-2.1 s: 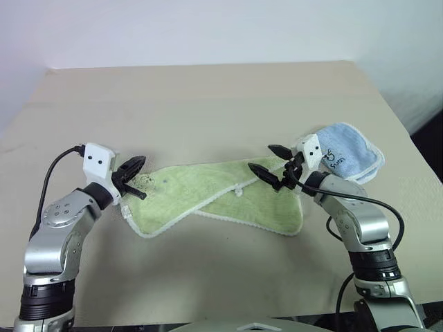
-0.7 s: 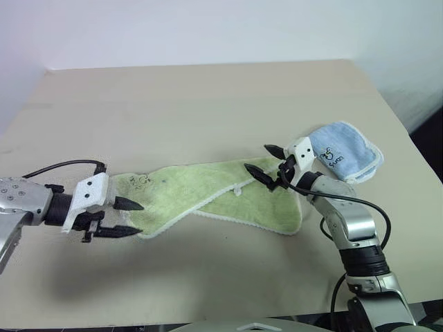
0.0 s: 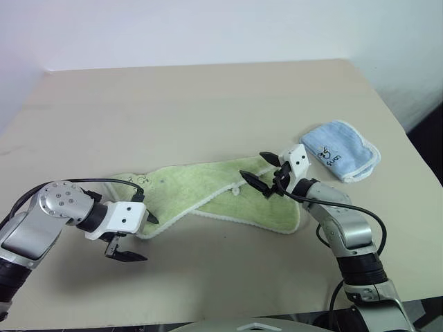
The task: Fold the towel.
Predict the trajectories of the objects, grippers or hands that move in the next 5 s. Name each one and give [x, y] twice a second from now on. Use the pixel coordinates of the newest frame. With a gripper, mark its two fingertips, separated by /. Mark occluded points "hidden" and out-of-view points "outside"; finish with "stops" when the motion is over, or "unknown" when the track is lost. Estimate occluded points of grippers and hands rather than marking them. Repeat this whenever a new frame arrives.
green towel with white trim: [210, 194] [210, 194] [211, 191] [213, 190] [213, 190] [213, 173] [207, 120] [197, 135] [198, 143] [199, 150] [200, 165]
left gripper: [159, 223]/[147, 259] [155, 219]/[155, 228] [150, 204]/[151, 209] [145, 198]/[147, 203] [145, 198]/[147, 203] [138, 161]/[140, 164] [105, 79]/[108, 82] [100, 110]/[102, 113] [96, 125]/[99, 129] [92, 141]/[95, 145] [91, 164]/[95, 168]
right gripper: [259, 153]/[239, 171] [266, 150]/[246, 169] [281, 144]/[262, 166] [300, 142]/[288, 166] [289, 149]/[288, 160] [293, 132]/[294, 136] [317, 80]/[316, 86] [316, 131]/[316, 136] [315, 142]/[315, 147] [314, 153]/[314, 158] [309, 173]/[308, 178]

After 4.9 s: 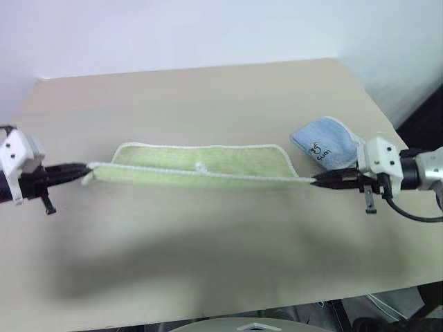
green towel with white trim: [200, 166] [197, 163] [195, 160] [195, 160] [195, 160] [195, 160] [194, 160] [192, 160] [190, 160] stops
left gripper: [89, 166]/[92, 170] [98, 156]/[105, 162] [106, 146]/[117, 154] [100, 121]/[122, 136] [133, 119]/[154, 140] [170, 142]/[184, 167] [173, 156]/[187, 181] [171, 159]/[186, 183] [169, 163]/[185, 184] [159, 165]/[178, 180] [146, 163]/[169, 169]
right gripper: [311, 178]/[310, 183] [300, 152]/[298, 161] [289, 126]/[285, 140] [304, 138]/[290, 152] [291, 161]/[278, 162] [278, 167]/[270, 159] [266, 158]/[262, 152] [241, 153]/[237, 153] [216, 149]/[213, 153] [218, 150]/[215, 155] [228, 153]/[225, 158]

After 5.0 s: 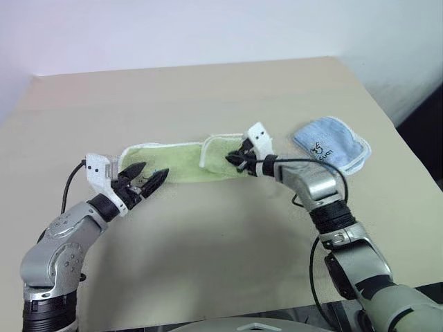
green towel with white trim: [188, 160] [188, 160] [192, 157] [195, 159] [196, 159] [204, 158] [218, 158] [224, 158] stops
left gripper: [146, 163]/[169, 169] [133, 186]/[153, 177] [127, 173]/[143, 162] [132, 170]/[147, 160] [146, 165]/[150, 161] [168, 164]/[171, 163] [211, 168]/[215, 173] [220, 159]/[232, 172] [207, 146]/[214, 152] [207, 146]/[209, 148] [205, 158]/[207, 160]
right gripper: [228, 153]/[225, 158] [235, 141]/[233, 144] [237, 128]/[235, 131] [235, 134]/[225, 150] [246, 121]/[229, 142] [261, 117]/[241, 137] [287, 124]/[264, 139] [287, 128]/[267, 139] [259, 123]/[251, 130] [234, 133]/[232, 136] [236, 153]/[234, 156]

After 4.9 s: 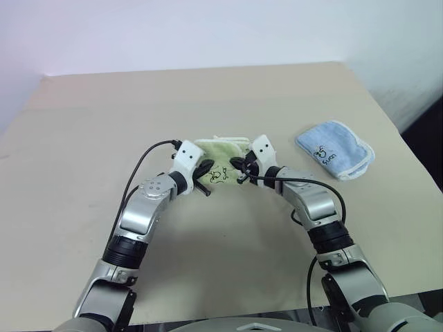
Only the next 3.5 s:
green towel with white trim: [221, 160] [222, 160] [223, 160] [230, 161] [219, 149] [100, 149] [70, 153] [73, 154]
left gripper: [212, 160]/[214, 163] [179, 148]/[181, 150] [196, 158]/[203, 151] [214, 161]/[218, 157] [204, 150]/[207, 147] [91, 154]/[90, 150] [66, 159]/[65, 153] [31, 171]/[42, 151]
right gripper: [231, 158]/[229, 161] [255, 132]/[253, 136] [263, 127]/[261, 130] [265, 127]/[262, 131] [266, 129]/[265, 132] [266, 129]/[265, 132] [265, 129]/[263, 132] [263, 132]/[261, 135]

